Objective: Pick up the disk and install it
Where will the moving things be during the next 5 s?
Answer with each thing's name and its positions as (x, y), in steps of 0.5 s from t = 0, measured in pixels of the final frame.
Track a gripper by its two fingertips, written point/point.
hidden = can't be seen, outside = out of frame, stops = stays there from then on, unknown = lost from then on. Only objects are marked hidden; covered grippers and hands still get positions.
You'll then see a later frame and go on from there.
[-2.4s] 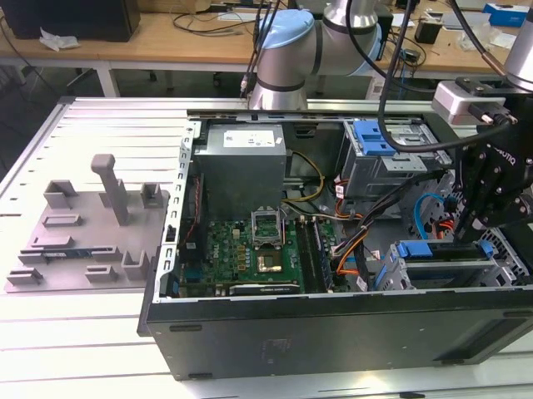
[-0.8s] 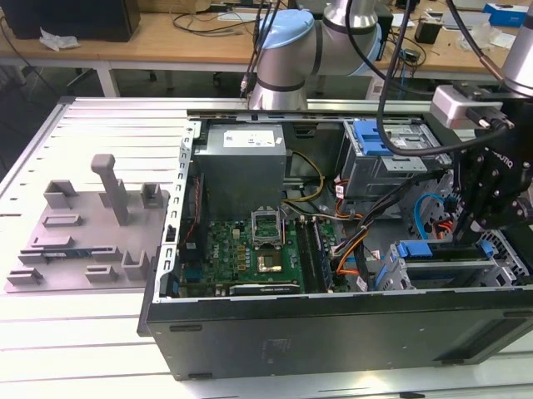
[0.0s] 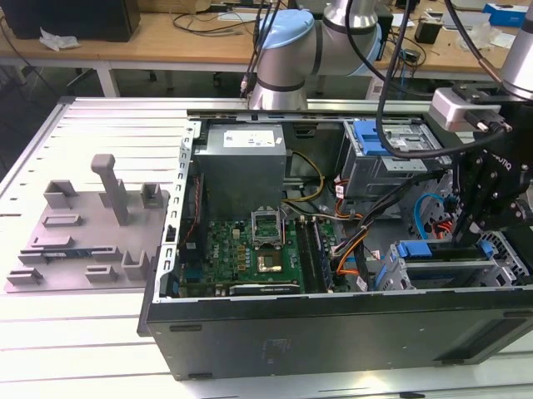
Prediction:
gripper: (466, 229)/(469, 233) (466, 230)/(469, 234) (465, 232)/(468, 235) (464, 233)/(467, 237) (465, 233)/(467, 237) (464, 234)/(467, 237) (463, 225)/(474, 240) (466, 213)/(484, 235) (473, 203)/(492, 225) (477, 197)/(496, 219) (479, 194)/(499, 216)

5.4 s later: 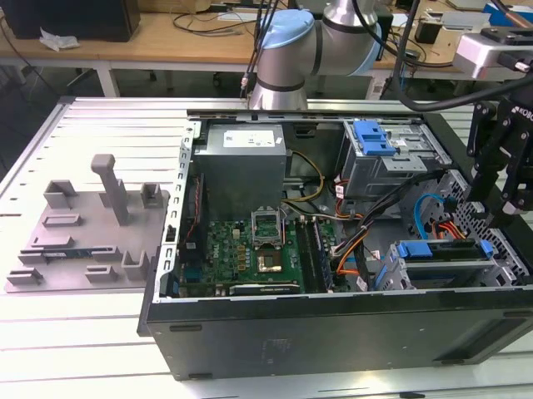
gripper: (479, 194)/(499, 216) (479, 194)/(499, 216) (480, 194)/(500, 216) (472, 181)/(491, 198) (470, 178)/(492, 192) (465, 175)/(486, 187) (461, 176)/(482, 189) (457, 180)/(476, 192) (454, 183)/(473, 196) (453, 188)/(470, 201) (454, 193)/(467, 204)

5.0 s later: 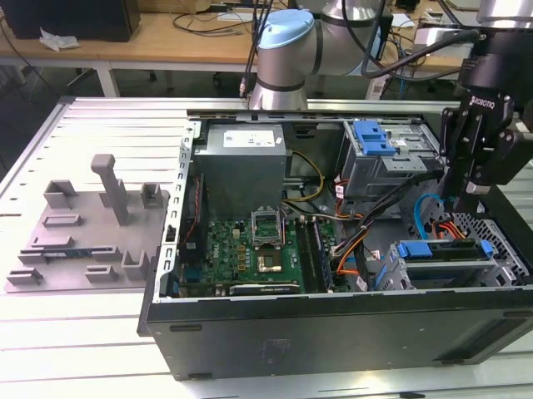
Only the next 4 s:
gripper: (454, 193)/(467, 204) (455, 197)/(464, 205) (454, 198)/(463, 207) (455, 200)/(465, 208) (450, 203)/(453, 205) (450, 203)/(453, 205) (450, 203)/(453, 205) (450, 204)/(452, 206) (449, 206)/(451, 209)

